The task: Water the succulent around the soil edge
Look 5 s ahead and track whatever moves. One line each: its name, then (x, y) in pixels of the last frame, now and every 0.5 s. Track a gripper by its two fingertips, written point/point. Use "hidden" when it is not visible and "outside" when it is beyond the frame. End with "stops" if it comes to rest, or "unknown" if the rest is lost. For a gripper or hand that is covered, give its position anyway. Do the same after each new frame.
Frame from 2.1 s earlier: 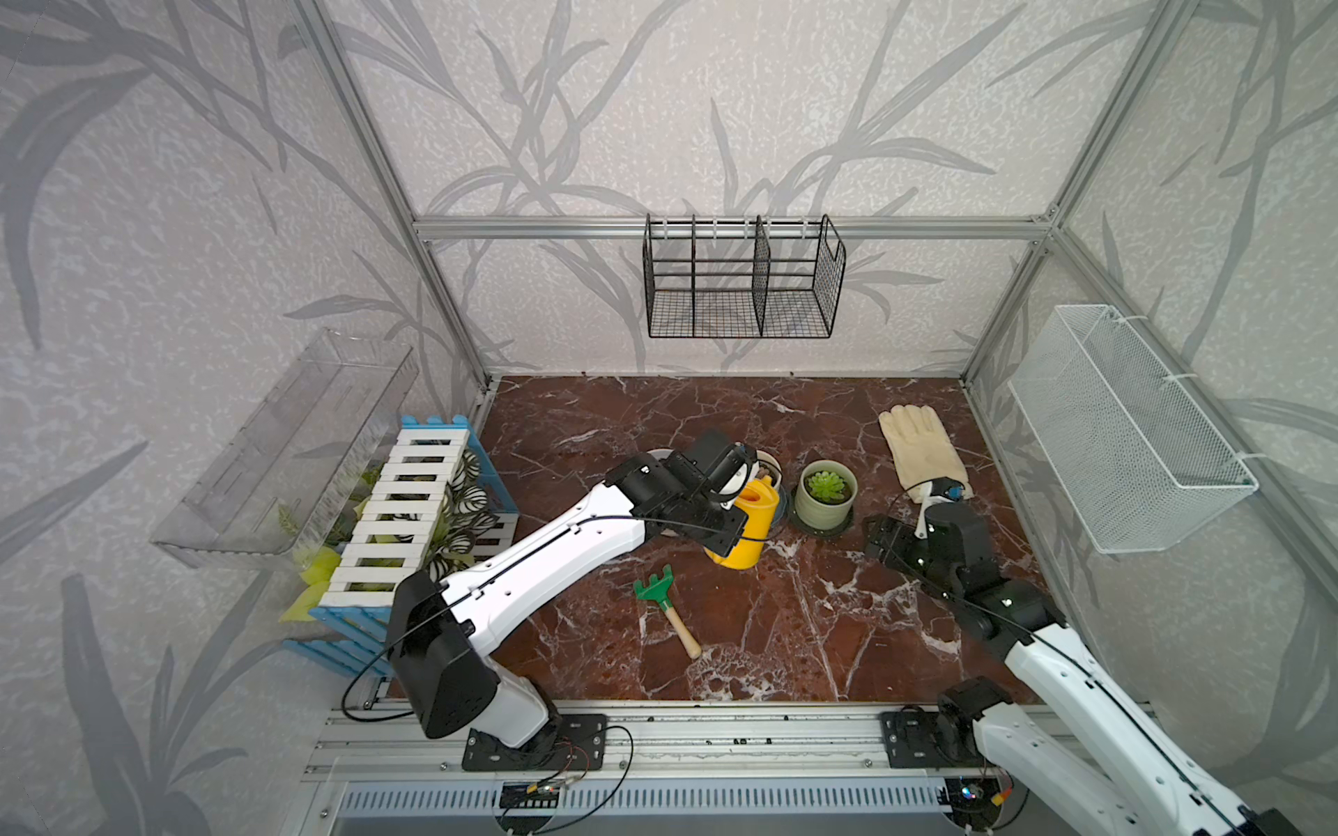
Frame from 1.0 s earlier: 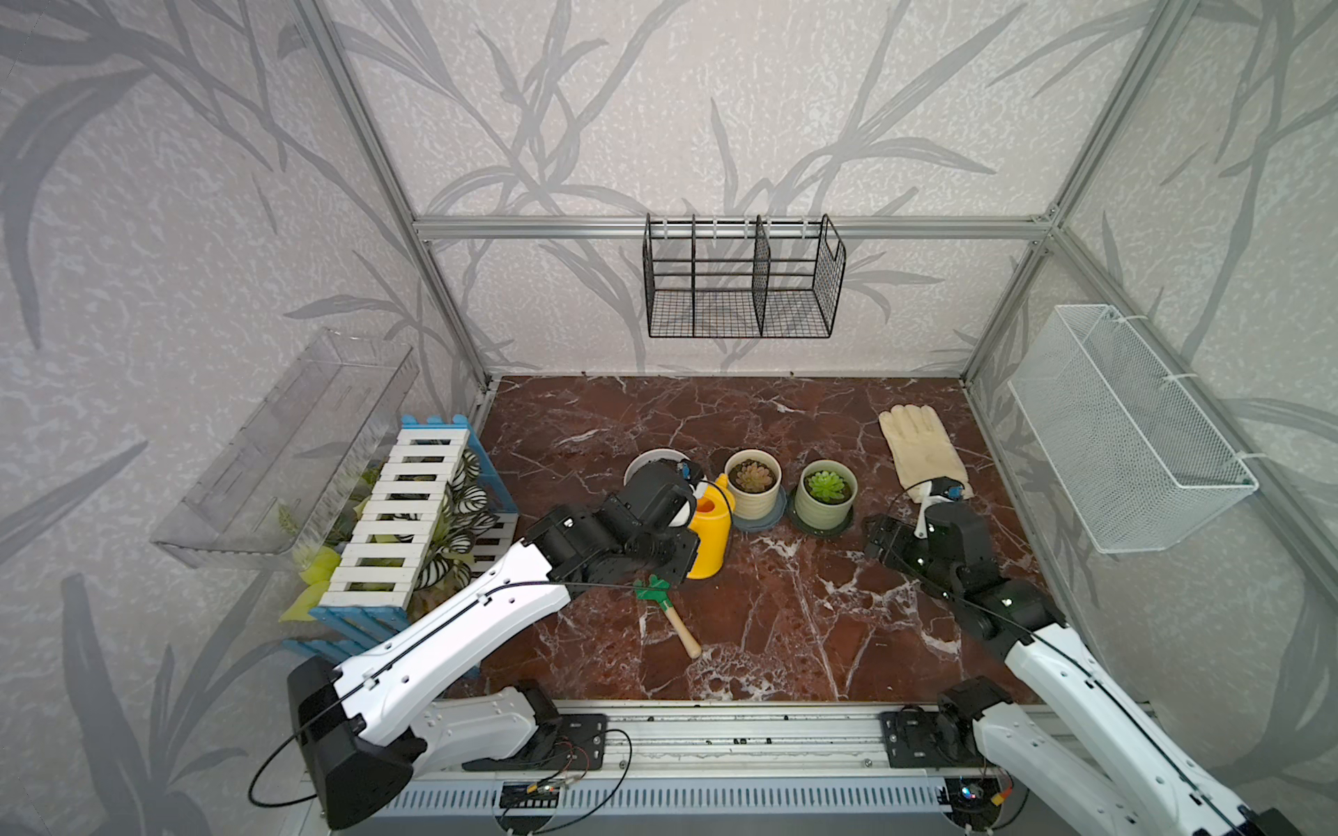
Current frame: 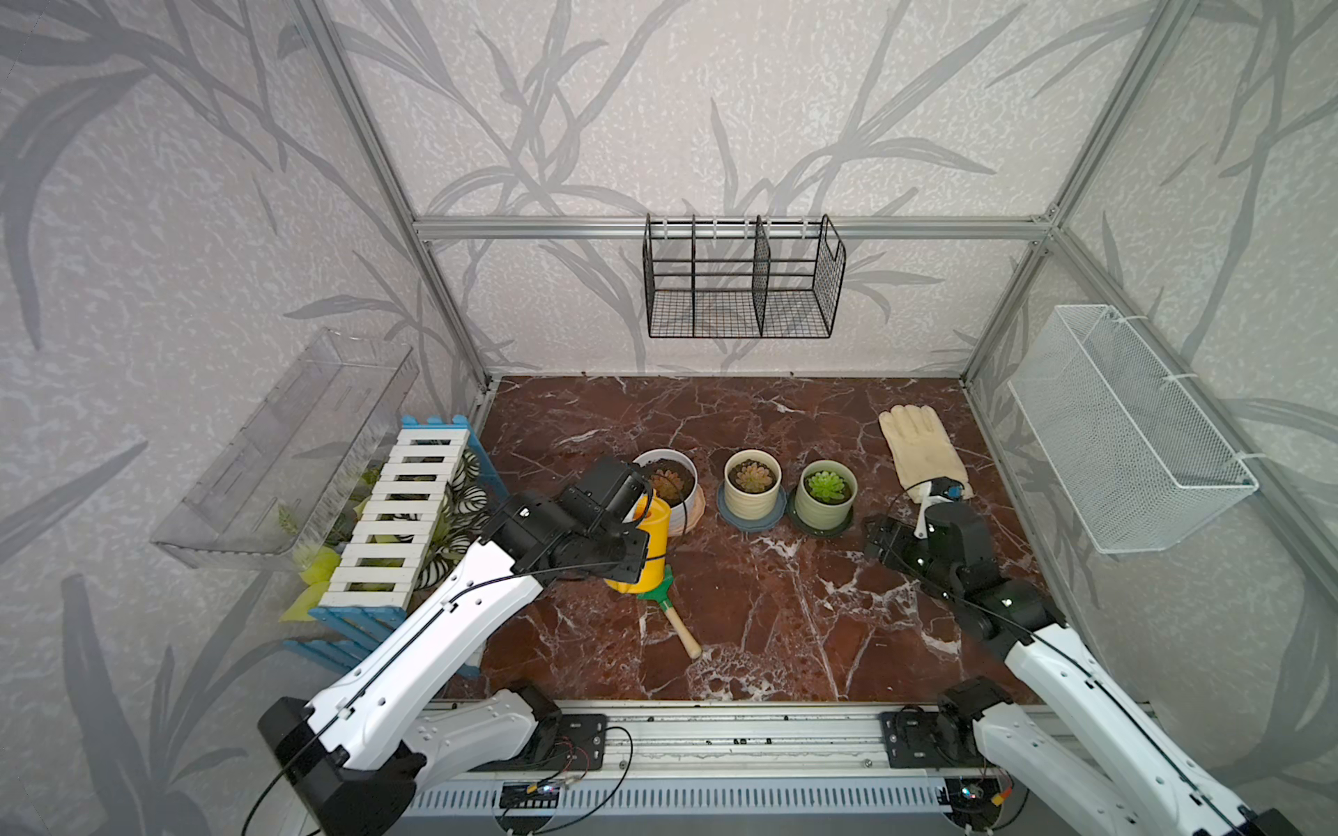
yellow watering can: (638, 543) (644, 552) (665, 545) (640, 543) (650, 545) (661, 552) (650, 545) (658, 547) (694, 552) (716, 549) (727, 541)
robot's left gripper: (628, 556)/(637, 558) (633, 562)/(642, 564) (653, 557)/(661, 559) (628, 557)/(636, 558) (638, 559)/(647, 560) (647, 565)/(655, 566) (636, 560)/(645, 562) (635, 563)/(644, 565) (674, 571)/(682, 575) (698, 567)/(705, 571) (711, 554)/(719, 557)

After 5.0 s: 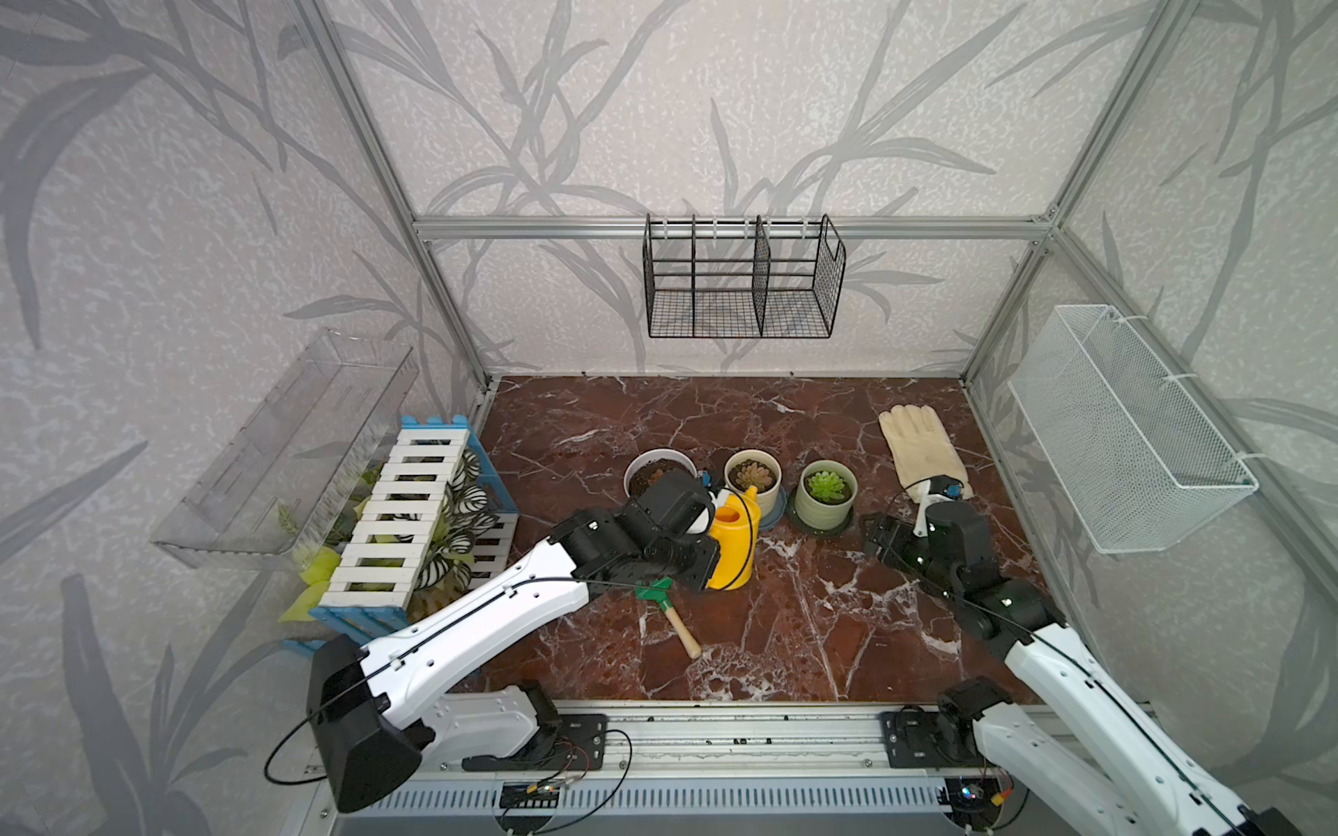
yellow watering can: (727, 541) (724, 533) (722, 535) (738, 533) (732, 525) (728, 531) (735, 567) (736, 580) stops
robot's left gripper: (711, 555)/(718, 559) (711, 541)/(719, 544) (712, 544)/(720, 547) (732, 541)/(740, 545) (726, 537)/(734, 540) (711, 534)/(719, 537) (719, 594)/(726, 599) (692, 579)/(739, 606) (621, 477)/(680, 482) (528, 476)/(583, 466) (515, 495)/(568, 482)
robot's right gripper: (862, 519)/(902, 535) (863, 519)/(903, 534) (863, 519)/(903, 534) (863, 519)/(903, 534) (863, 519)/(903, 534) (863, 519)/(902, 534) (861, 519)/(901, 534) (852, 513)/(895, 525) (846, 507)/(889, 521) (843, 494)/(888, 507) (858, 483)/(906, 497)

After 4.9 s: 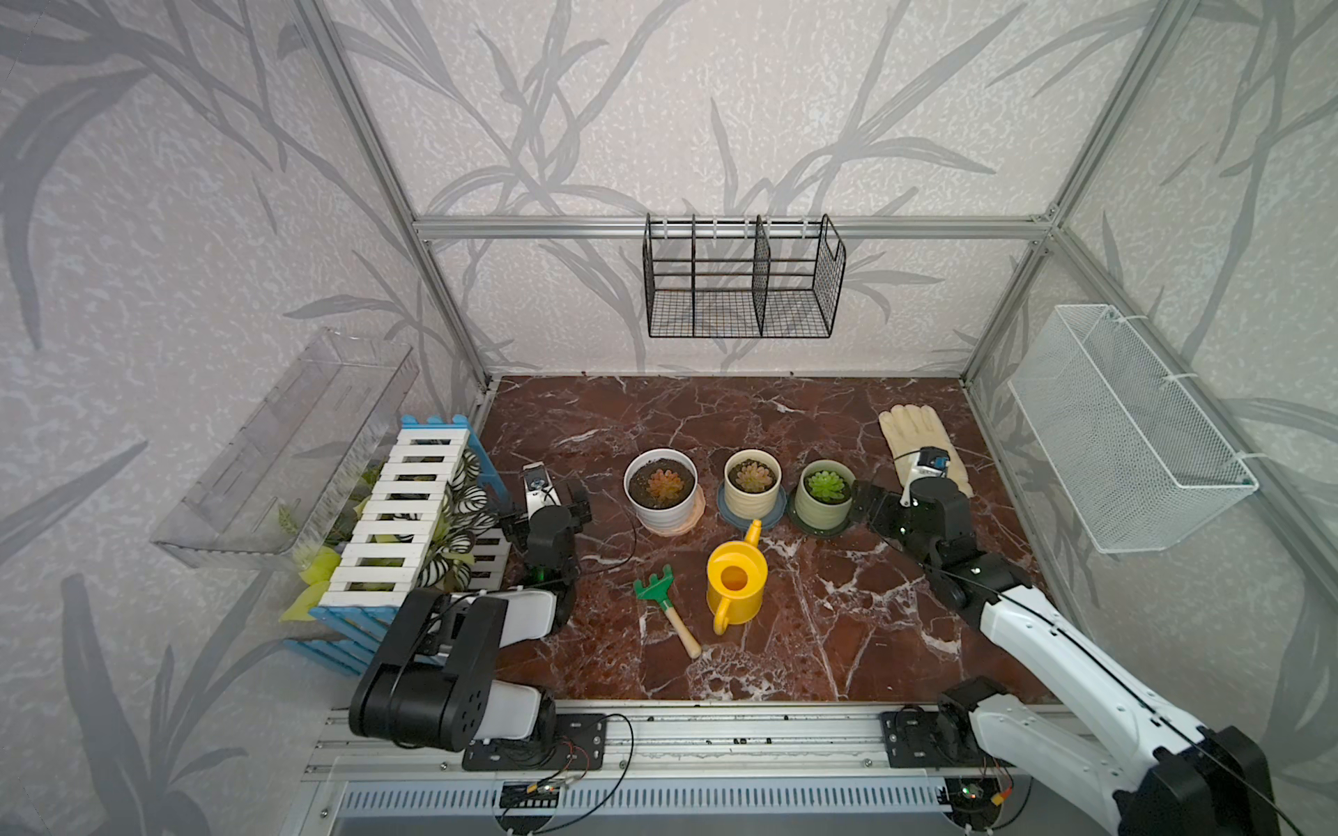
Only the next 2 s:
robot's right gripper: (856, 485)/(903, 499) (898, 478)/(951, 492) (888, 490)/(938, 497) (885, 488)/(934, 494) unknown

